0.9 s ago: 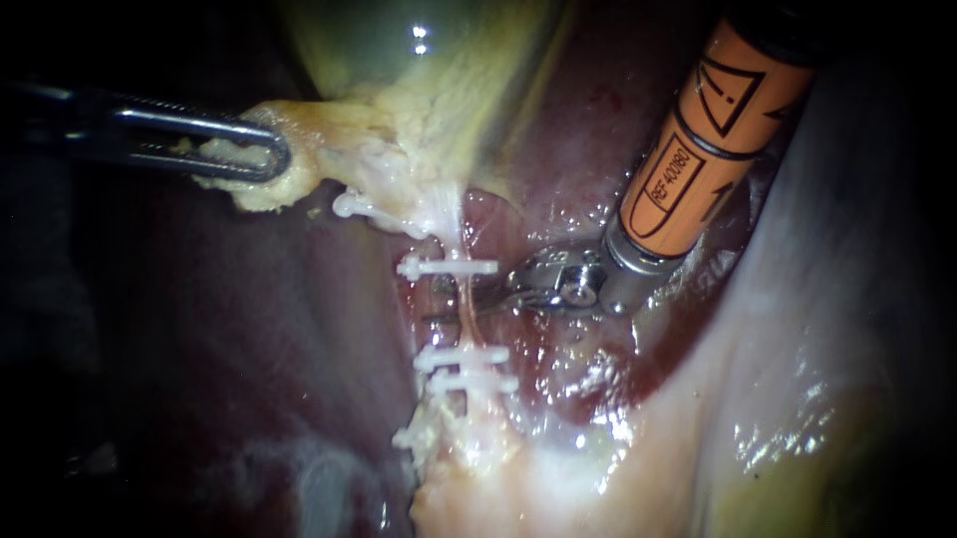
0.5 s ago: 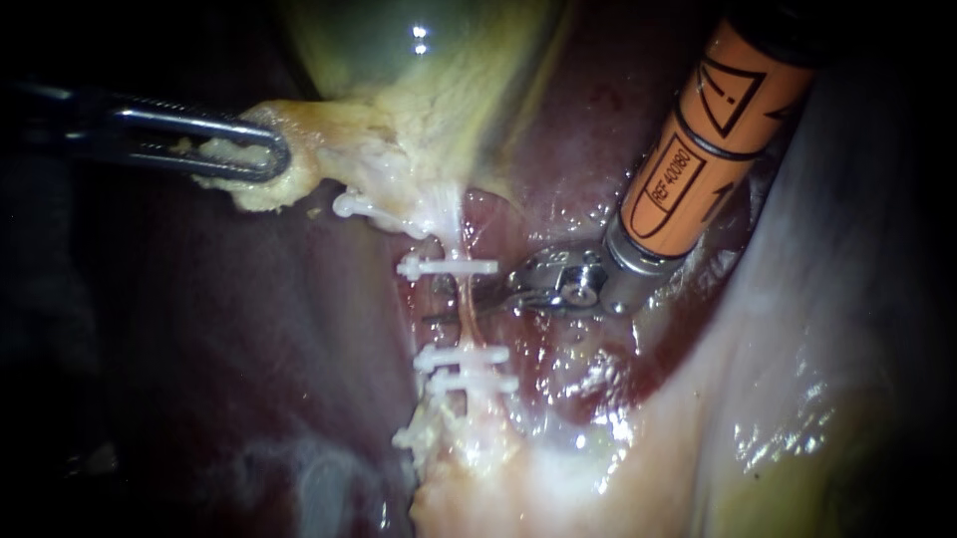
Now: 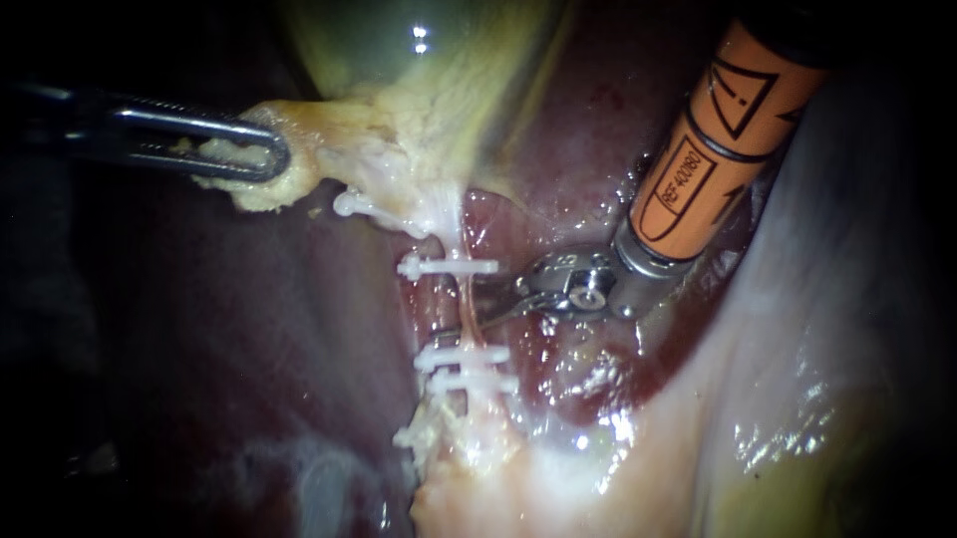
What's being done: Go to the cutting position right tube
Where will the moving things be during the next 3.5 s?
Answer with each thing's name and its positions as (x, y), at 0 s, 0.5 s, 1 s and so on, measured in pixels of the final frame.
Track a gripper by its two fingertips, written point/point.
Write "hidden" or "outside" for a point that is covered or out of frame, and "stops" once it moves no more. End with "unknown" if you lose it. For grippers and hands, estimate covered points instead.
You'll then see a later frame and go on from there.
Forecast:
right gripper: (434, 336)/(449, 282) (480, 329)/(484, 275) (447, 339)/(453, 283) (415, 349)/(423, 291) (386, 359)/(395, 298) (374, 366)/(382, 299) (363, 373)/(370, 301) (360, 378)/(365, 306)

